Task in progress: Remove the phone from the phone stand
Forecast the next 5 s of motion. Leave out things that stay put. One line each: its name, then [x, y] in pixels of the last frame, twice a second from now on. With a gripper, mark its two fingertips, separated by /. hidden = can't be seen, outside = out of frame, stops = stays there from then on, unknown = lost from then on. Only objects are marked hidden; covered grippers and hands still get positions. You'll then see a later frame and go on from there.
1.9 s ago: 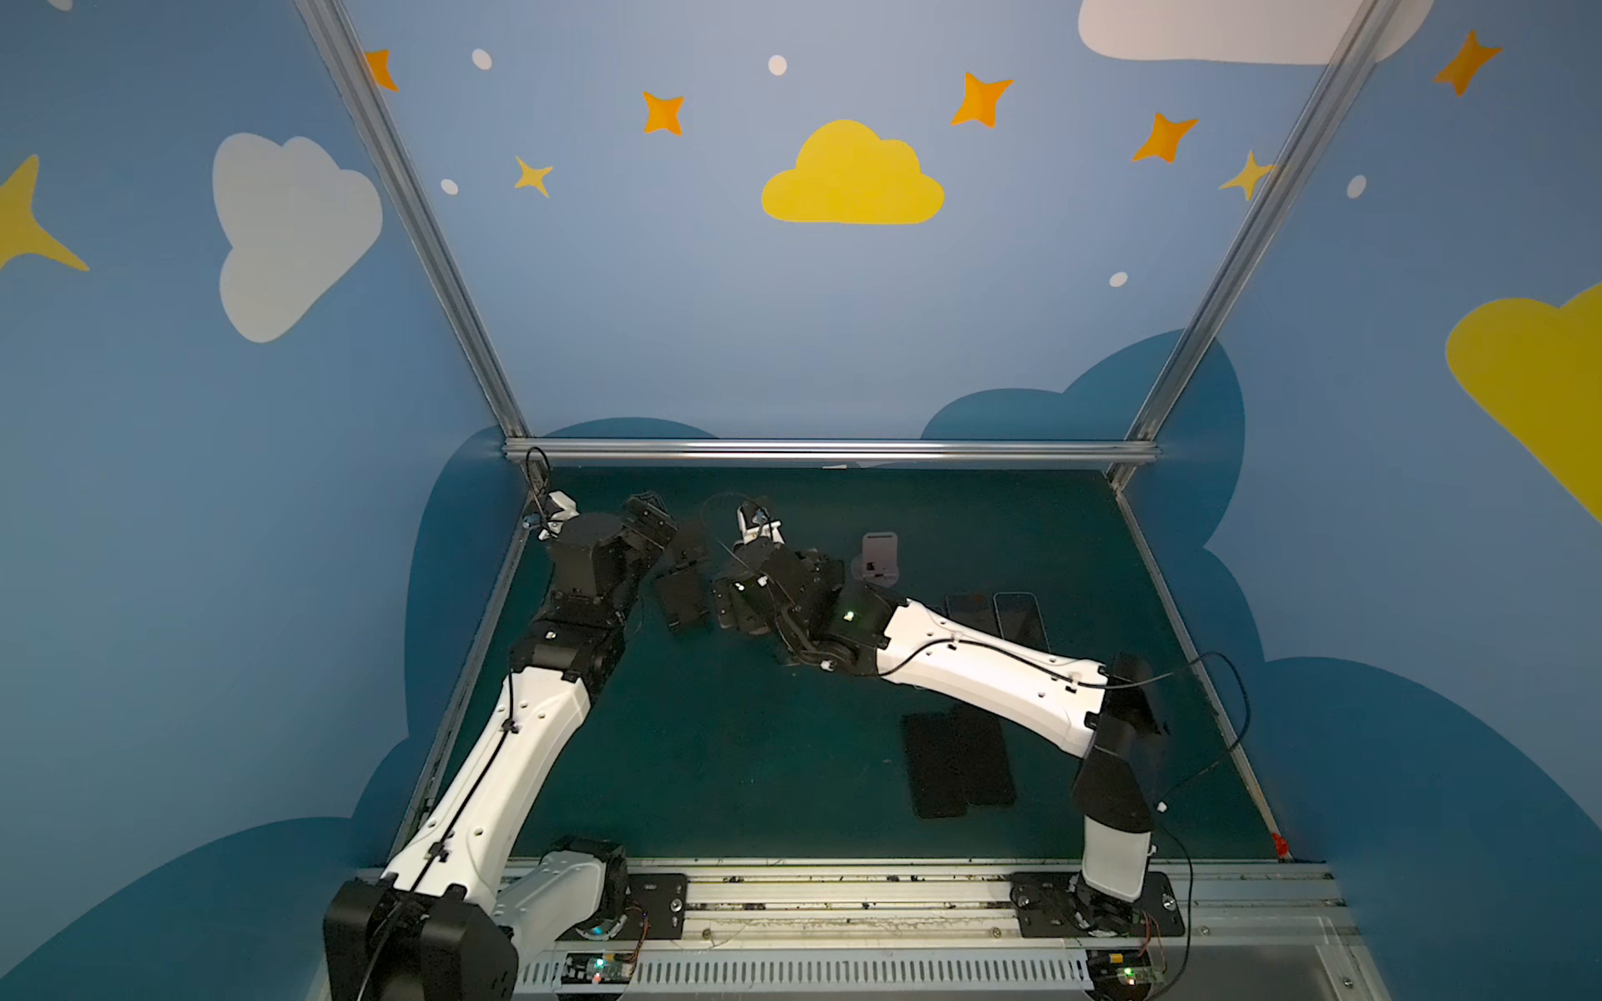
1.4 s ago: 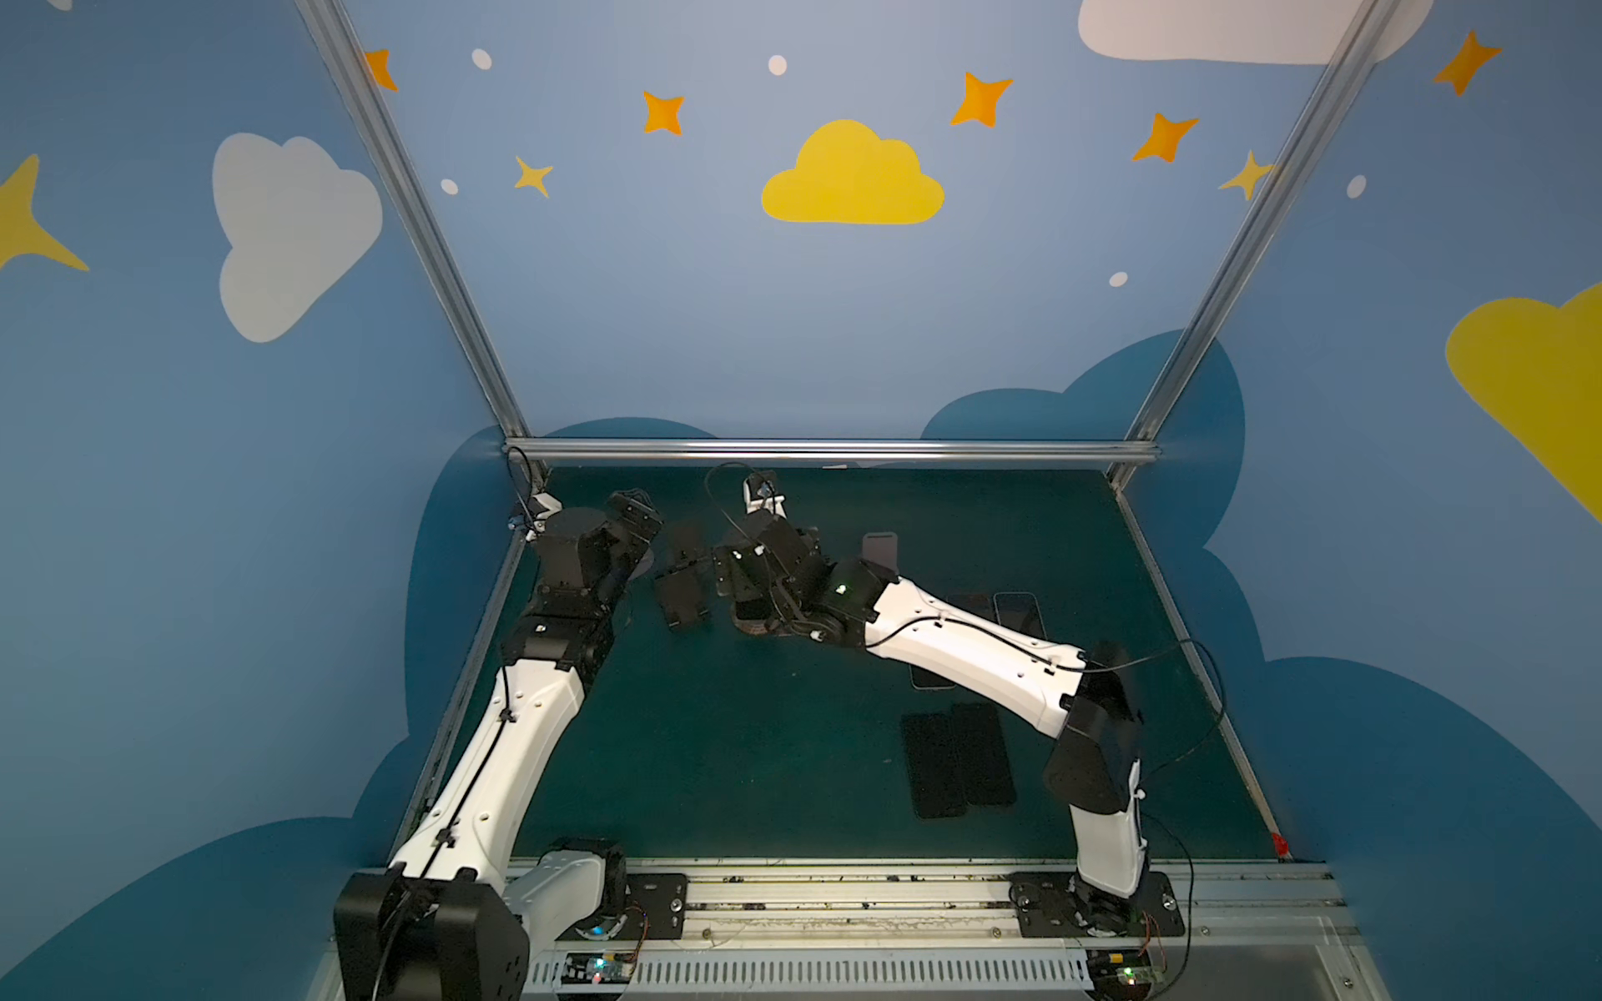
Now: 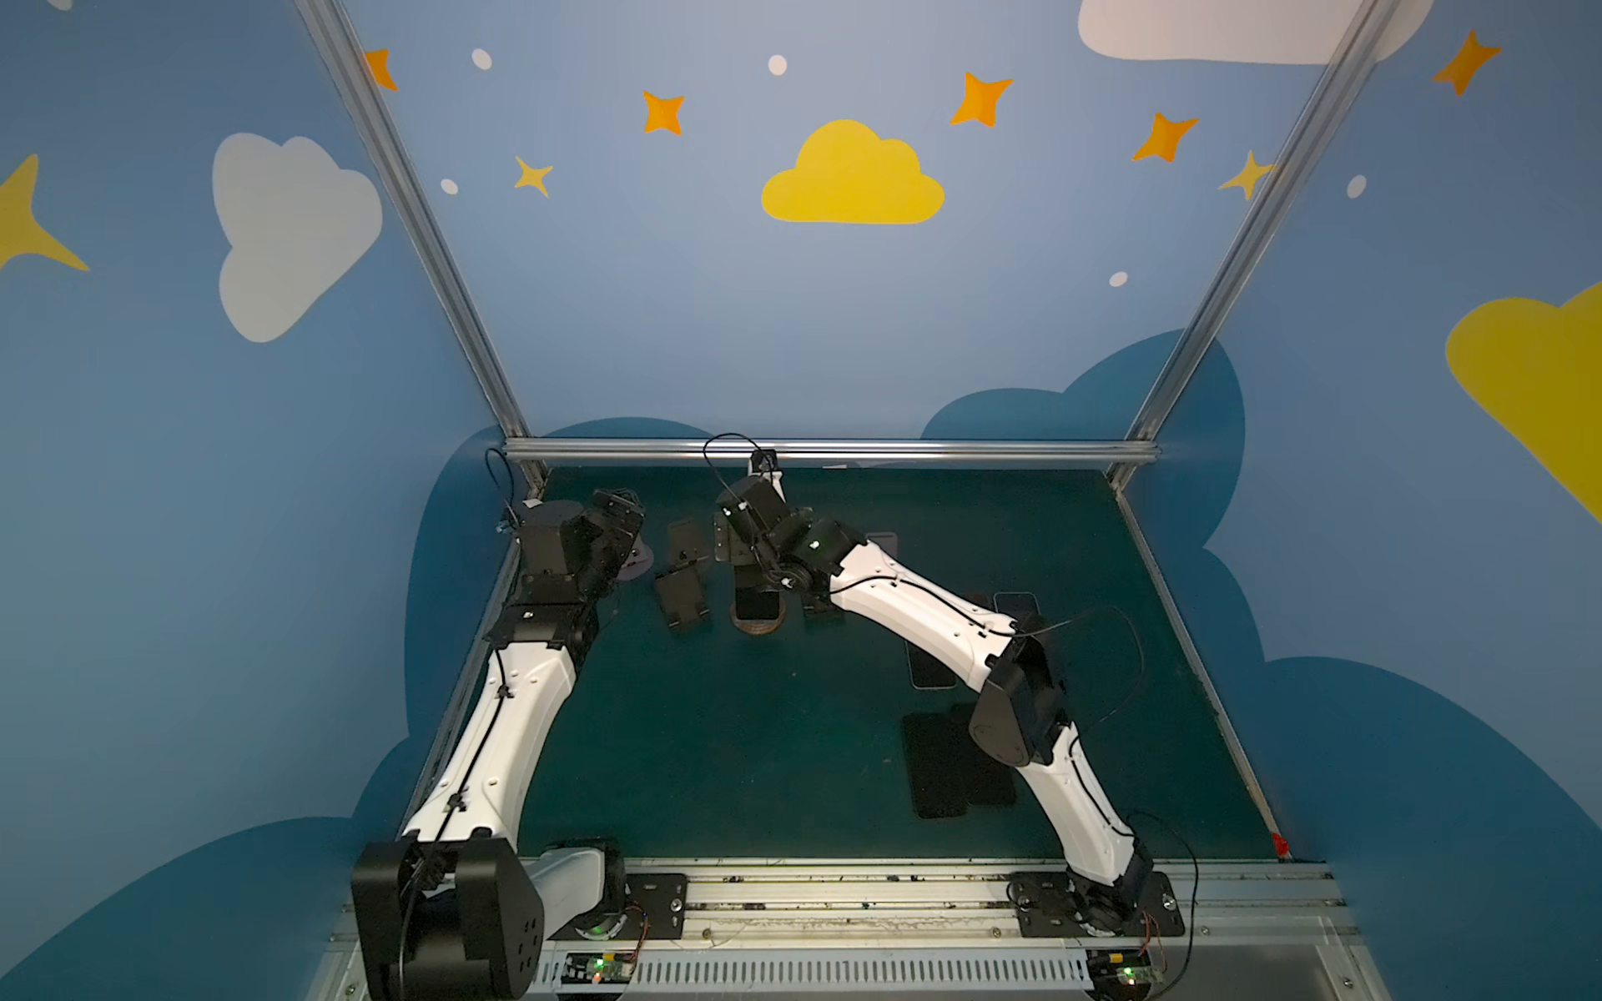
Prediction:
black smartphone: [756, 581] [756, 581] [756, 581] [756, 581] [756, 581] [755, 581] [753, 581] [757, 582] [790, 591] [835, 619] [859, 656]
left gripper: [608, 495]/[641, 523] [610, 495]/[642, 523] [611, 495]/[643, 523] [612, 495]/[643, 523] [613, 495]/[644, 523] [614, 495]/[647, 523] [617, 495]/[650, 523] [626, 493]/[658, 524] [654, 496]/[681, 529] [679, 498]/[707, 531] [694, 501]/[722, 533]
right gripper: [723, 551]/[784, 546] [723, 557]/[784, 552] [723, 564]/[784, 559] [724, 570]/[784, 565] [728, 574]/[781, 569] [730, 578]/[777, 572] [728, 582]/[775, 574] [732, 587]/[779, 577] [768, 595]/[813, 585] [812, 621]/[858, 611] [836, 650]/[884, 644]

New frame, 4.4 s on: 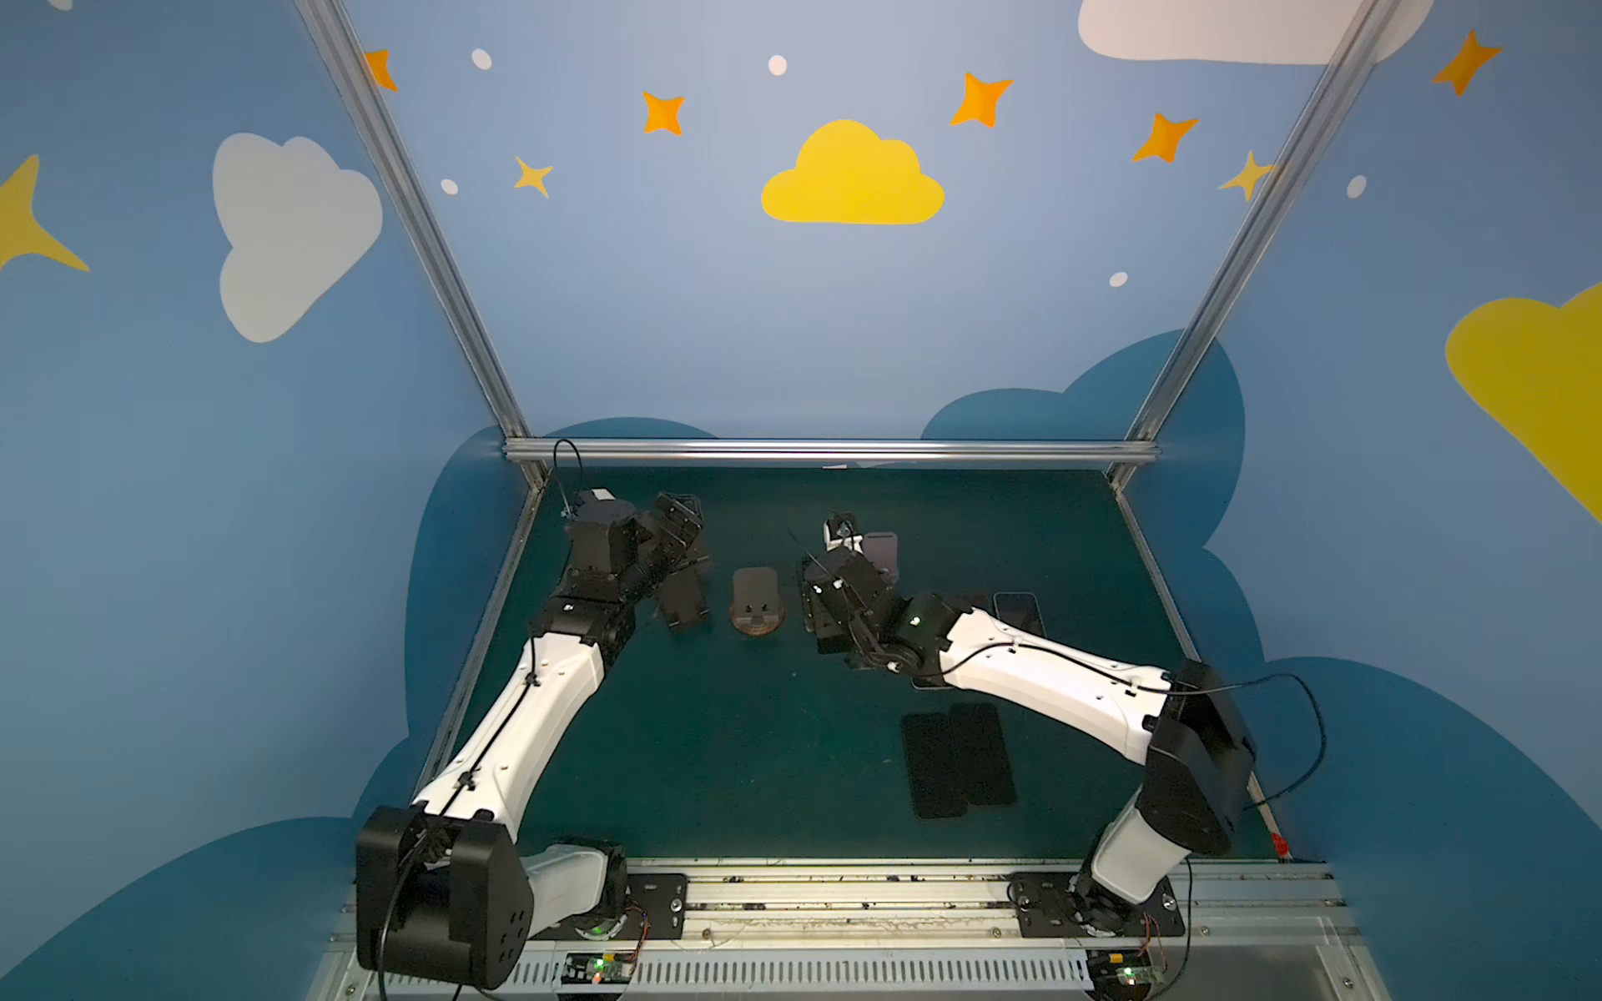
black smartphone: [829, 611] [859, 653] [861, 667] [863, 680] [869, 696] stops
right gripper: [806, 613]/[851, 603] [836, 651]/[884, 643] [837, 650]/[886, 645] [838, 648]/[888, 648] [842, 657]/[894, 657] stops

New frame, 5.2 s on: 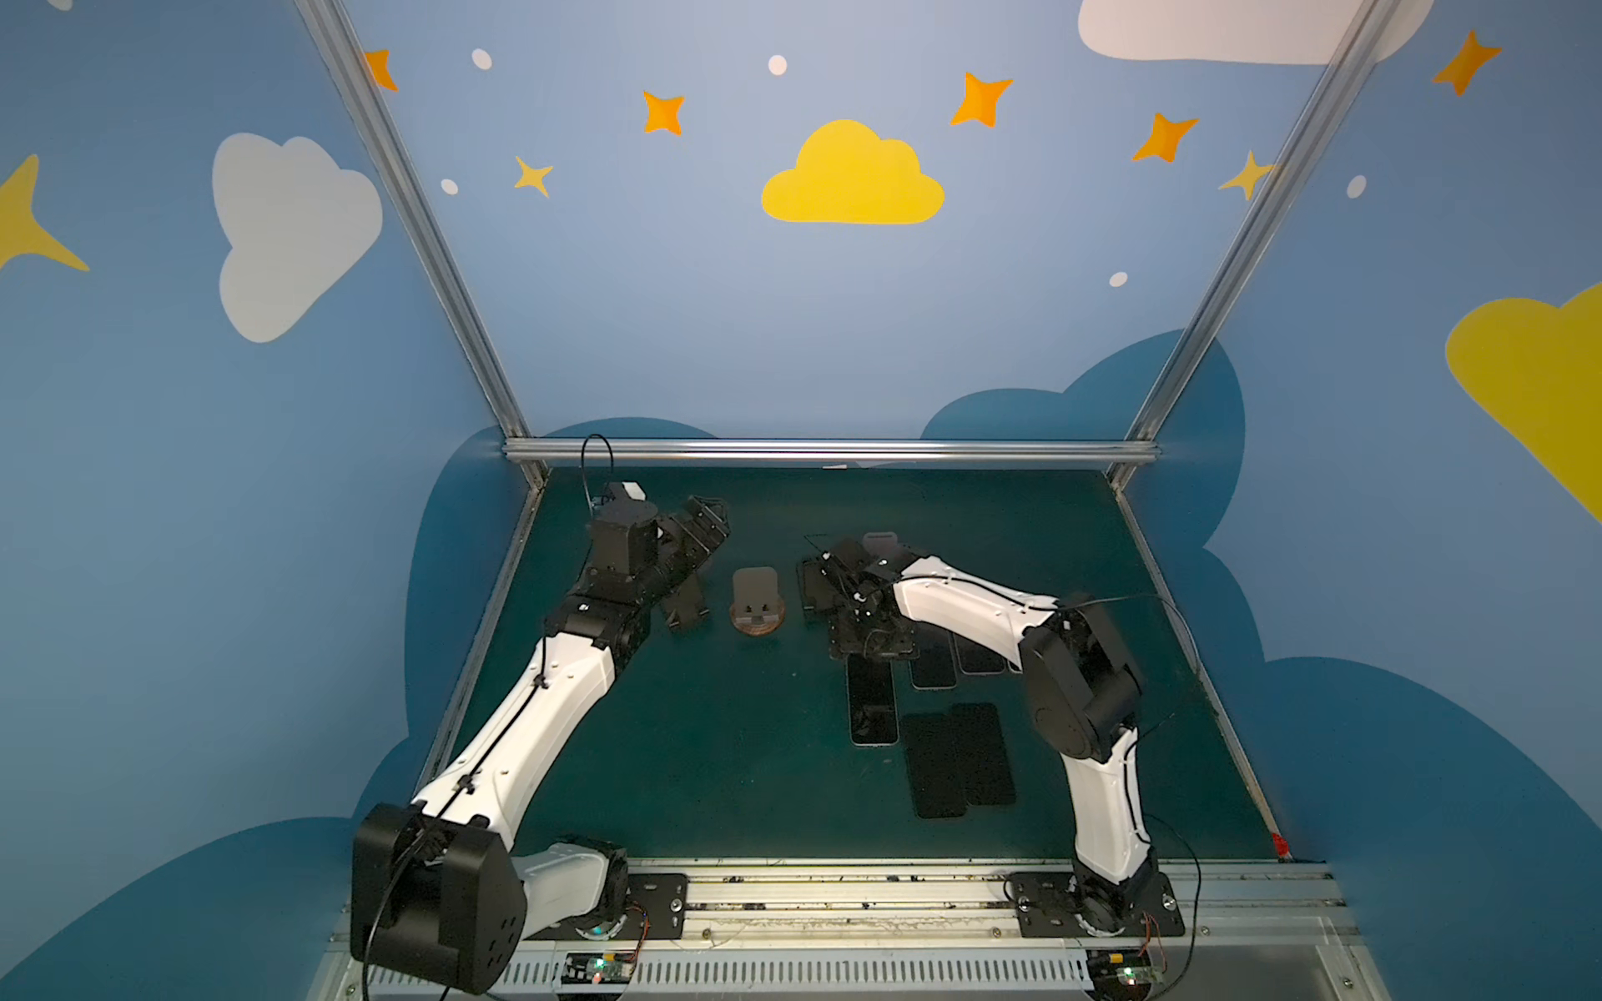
left gripper: [701, 503]/[728, 536] [648, 517]/[686, 557] [598, 574]/[662, 598] [572, 644]/[662, 633] [572, 638]/[658, 622] stops
right gripper: [831, 651]/[904, 651] [889, 644]/[946, 621] [934, 643]/[973, 603] [955, 646]/[980, 604] [973, 647]/[993, 607] [995, 652]/[1011, 612] [1002, 671]/[1019, 628] [1013, 667]/[1029, 624] [1023, 653]/[1037, 610] stops

